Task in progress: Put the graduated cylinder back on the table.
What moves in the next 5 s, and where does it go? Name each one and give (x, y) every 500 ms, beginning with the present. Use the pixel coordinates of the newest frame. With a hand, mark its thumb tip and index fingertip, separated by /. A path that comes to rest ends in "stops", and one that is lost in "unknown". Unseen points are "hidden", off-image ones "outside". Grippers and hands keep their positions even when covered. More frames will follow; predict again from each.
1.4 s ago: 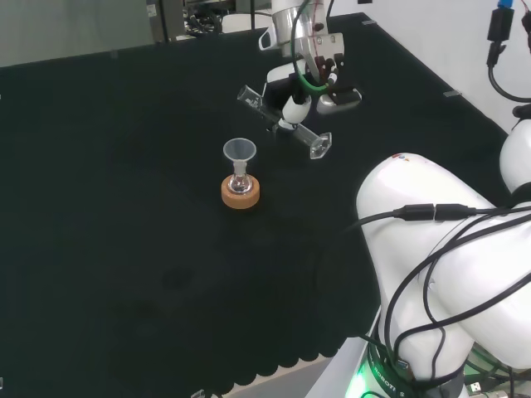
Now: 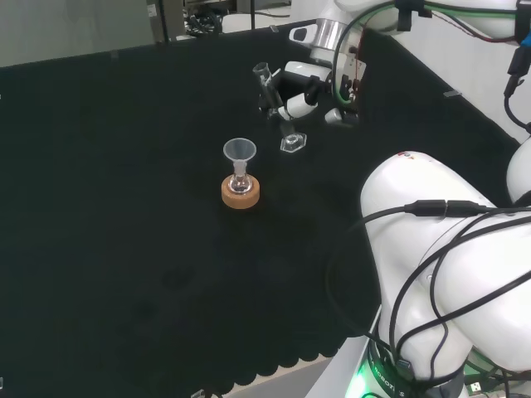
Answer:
clear glass graduated cylinder: (278, 108) (278, 109) (279, 112) (280, 116) (280, 119) (279, 120) (285, 123) stops
white and black robot hand: (270, 114)/(261, 103) (270, 114)/(262, 102) (271, 118)/(263, 106) (271, 122)/(265, 110) (271, 125)/(265, 113) (270, 127)/(263, 114) (273, 131)/(264, 115) (272, 133)/(263, 109) (273, 128)/(266, 97) (281, 115)/(277, 79) (299, 95)/(300, 56)

